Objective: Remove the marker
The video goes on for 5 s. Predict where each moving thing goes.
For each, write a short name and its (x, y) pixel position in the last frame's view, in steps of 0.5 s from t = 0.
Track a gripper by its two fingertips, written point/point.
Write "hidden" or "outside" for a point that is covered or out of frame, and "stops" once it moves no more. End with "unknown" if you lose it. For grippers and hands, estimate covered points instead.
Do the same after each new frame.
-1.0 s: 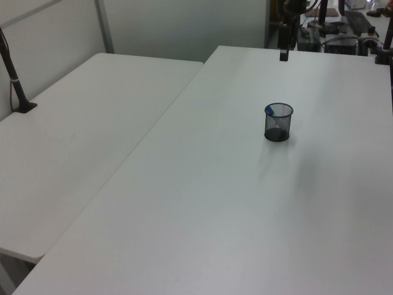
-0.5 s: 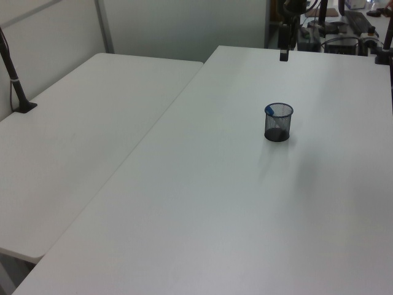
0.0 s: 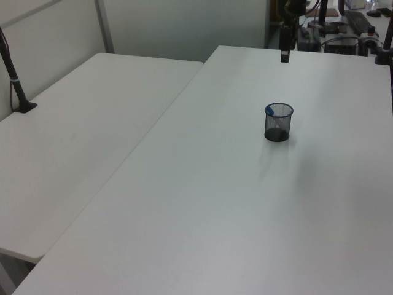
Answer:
blue and white marker: (277, 120) (277, 120) (277, 120) (277, 120) (277, 120) (278, 123) (276, 112) (283, 88) (286, 93) (282, 127) (271, 157)
gripper: (291, 49)/(285, 62) (288, 61)/(294, 74) (278, 88)/(286, 100) (272, 102)/(277, 110) (269, 109)/(272, 115) (269, 111)/(271, 114) (267, 102)/(268, 105) (274, 75)/(275, 77) (278, 75)/(279, 78) (273, 113)/(273, 116) (259, 147)/(258, 151)

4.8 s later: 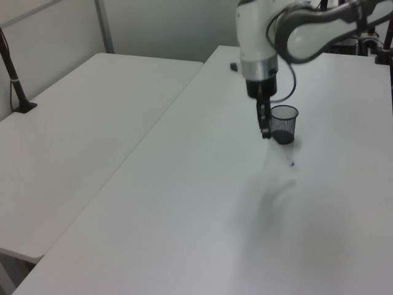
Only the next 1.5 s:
blue and white marker: (278, 147) (263, 169) (262, 160) (263, 151)
gripper: (267, 134)/(267, 137) (254, 149)/(253, 155) (251, 121)/(248, 138) (276, 67)/(270, 82)

